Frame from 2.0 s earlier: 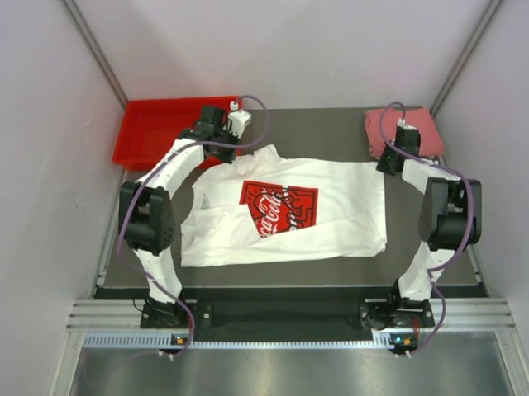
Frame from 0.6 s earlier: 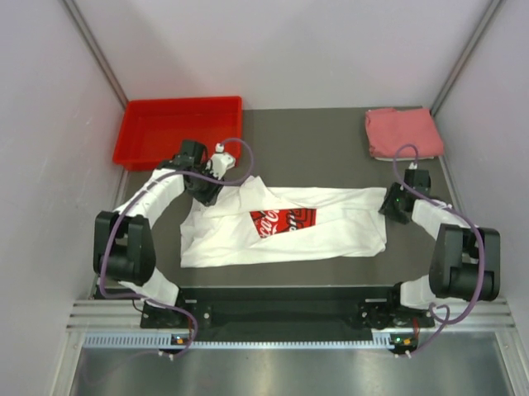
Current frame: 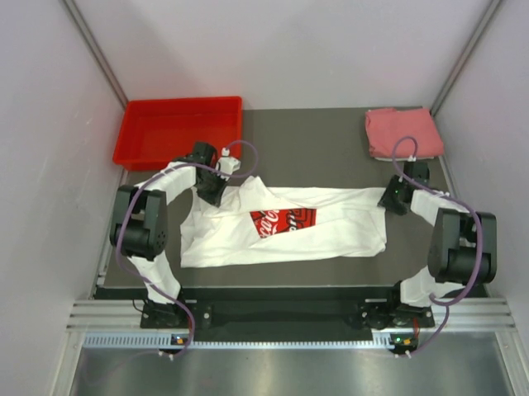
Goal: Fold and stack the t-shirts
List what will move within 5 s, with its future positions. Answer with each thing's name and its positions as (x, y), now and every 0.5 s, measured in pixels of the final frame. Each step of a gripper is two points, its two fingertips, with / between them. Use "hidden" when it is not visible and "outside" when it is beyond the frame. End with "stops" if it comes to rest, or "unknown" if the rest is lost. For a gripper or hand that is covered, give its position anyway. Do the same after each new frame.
robot's left gripper: (219, 205)/(219, 205) (217, 200)/(217, 200) (202, 184)/(202, 184) (195, 210)/(195, 210) (193, 213)/(200, 220) (200, 201)/(207, 203) (206, 202)/(211, 203) (215, 204)/(215, 204) (208, 206)/(208, 206) (207, 199)/(213, 200) (212, 200)/(212, 200)
robot's right gripper: (380, 204)/(387, 208) (385, 208)/(385, 208) (389, 212)/(389, 212) (385, 221)/(385, 221) (384, 210)/(399, 216) (292, 188)/(304, 186) (253, 202)/(260, 200) (253, 208)/(254, 208) (262, 217)/(263, 217) stops

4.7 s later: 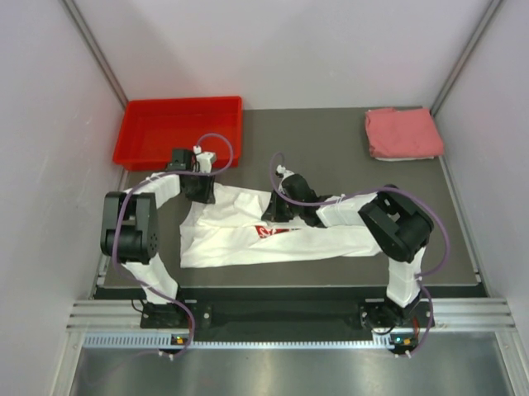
white t-shirt with red print: (279, 227) (279, 227) (279, 227) (279, 227) (279, 227) (279, 227) (279, 227) (279, 227) (279, 227) (282, 227) (298, 221)
robot's left gripper: (209, 200)/(215, 201) (207, 199)/(207, 199) (206, 201)/(211, 202) (205, 208)/(213, 211) (206, 225)/(206, 225) (205, 225)/(206, 225) (192, 200)/(202, 203) (188, 186)/(201, 189) (203, 189)/(203, 189) (226, 190)/(226, 190) (275, 166)/(275, 166)
robot's right gripper: (263, 217)/(263, 217) (268, 218)/(268, 218) (261, 212)/(268, 212) (253, 198)/(260, 198) (258, 198)/(258, 198) (264, 194)/(269, 195) (319, 175)/(330, 177) (364, 202)/(376, 207) (371, 207)/(377, 210) (377, 221)/(377, 221) (389, 228)/(389, 228)

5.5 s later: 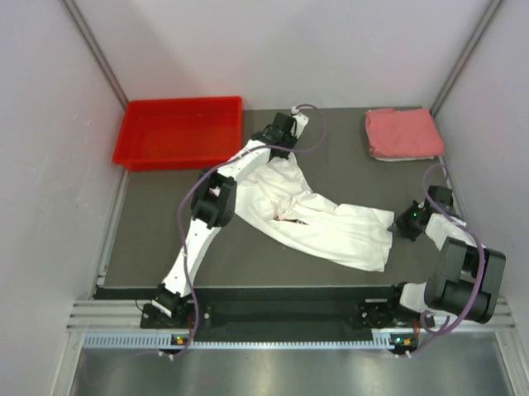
white t-shirt with red print: (307, 215) (306, 215) (306, 214) (305, 212) (305, 212) (305, 212) (318, 207) (329, 203) stops
robot's left gripper: (284, 152)/(284, 152) (277, 144)/(277, 144) (276, 143)/(288, 150) (245, 139)/(259, 146) (197, 151)/(211, 155) (209, 182)/(220, 186) (224, 190)/(235, 195) (250, 181)/(259, 187) (304, 219)/(307, 231) (340, 265)/(336, 279) (346, 276)/(341, 288)
robot's right gripper: (391, 230)/(391, 230) (386, 246)/(386, 246) (393, 201)/(406, 214) (336, 134)/(351, 137) (286, 135)/(299, 139) (281, 139)/(282, 140) (304, 135)/(304, 135) (339, 123)/(340, 124) (349, 132)/(364, 141) (393, 204)/(410, 216) (391, 219)/(409, 230)

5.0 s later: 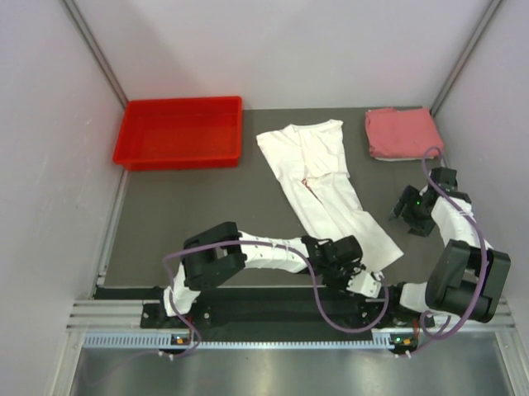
white t-shirt with red print: (330, 201) (324, 203) (309, 209) (304, 211) (300, 215) (300, 215) (300, 215) (300, 215) (299, 215) (295, 210) (294, 208)
robot's left gripper: (346, 276)/(342, 287) (332, 281)/(332, 281) (287, 288)/(287, 288) (270, 292)/(270, 292) (266, 271)/(257, 293) (256, 184)/(268, 197) (257, 189)/(269, 198) (267, 198)/(269, 200) (267, 201)/(267, 201) (264, 191)/(264, 191) (258, 188)/(266, 195)
robot's right gripper: (391, 220)/(409, 231) (383, 229)/(400, 241) (366, 234)/(383, 242) (348, 252)/(364, 258) (327, 166)/(342, 171) (291, 128)/(302, 130) (283, 140)/(290, 141) (280, 141)/(281, 141) (286, 137)/(286, 137) (293, 129)/(293, 129) (305, 123)/(316, 128)

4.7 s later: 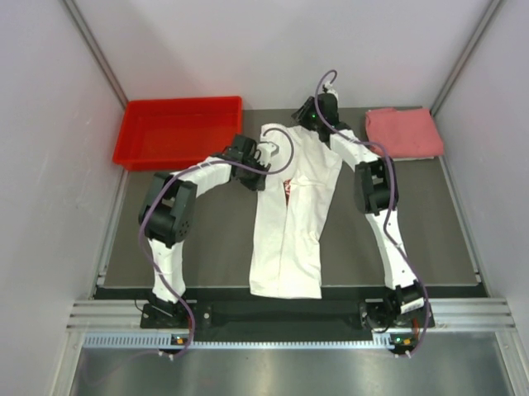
white t-shirt with red print: (293, 209) (295, 208) (295, 208) (292, 206) (289, 201) (288, 201) (288, 201) (289, 202) (289, 195) (289, 183) (289, 178)
robot's left gripper: (263, 187)/(264, 189) (257, 191)/(264, 201) (260, 247)/(260, 269) (262, 257)/(261, 261) (262, 250)/(261, 266) (261, 263)/(256, 282) (268, 267)/(261, 285) (268, 279)/(268, 279) (255, 278)/(255, 278) (257, 210)/(257, 210) (259, 174)/(259, 174)
robot's right gripper: (292, 117)/(296, 119) (327, 119)/(340, 124) (338, 142)/(349, 147) (332, 138)/(332, 138) (325, 124)/(333, 132) (340, 188)/(353, 193) (328, 265)/(340, 267) (321, 272)/(323, 272) (325, 279)/(325, 279) (320, 213)/(320, 213) (317, 178)/(317, 178)

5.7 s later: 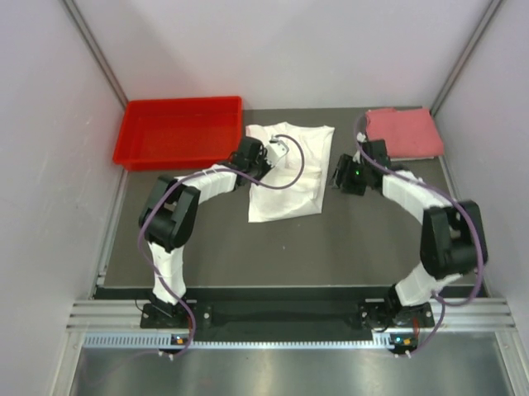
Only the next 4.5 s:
robot's left gripper: (261, 171)/(263, 173) (258, 165)/(267, 174) (254, 174)/(263, 182) (259, 178)/(262, 181) (256, 177)/(266, 186) (256, 226)/(259, 240) (257, 225)/(257, 225) (258, 228)/(258, 228) (259, 217)/(261, 230) (262, 217)/(264, 225)
robot's right gripper: (328, 186)/(341, 190) (310, 202)/(323, 202) (309, 209)/(316, 209) (317, 221)/(318, 221) (324, 218)/(333, 221) (315, 174)/(324, 177) (324, 176)/(324, 176) (324, 171)/(336, 175) (321, 218)/(334, 222) (321, 221)/(322, 221)

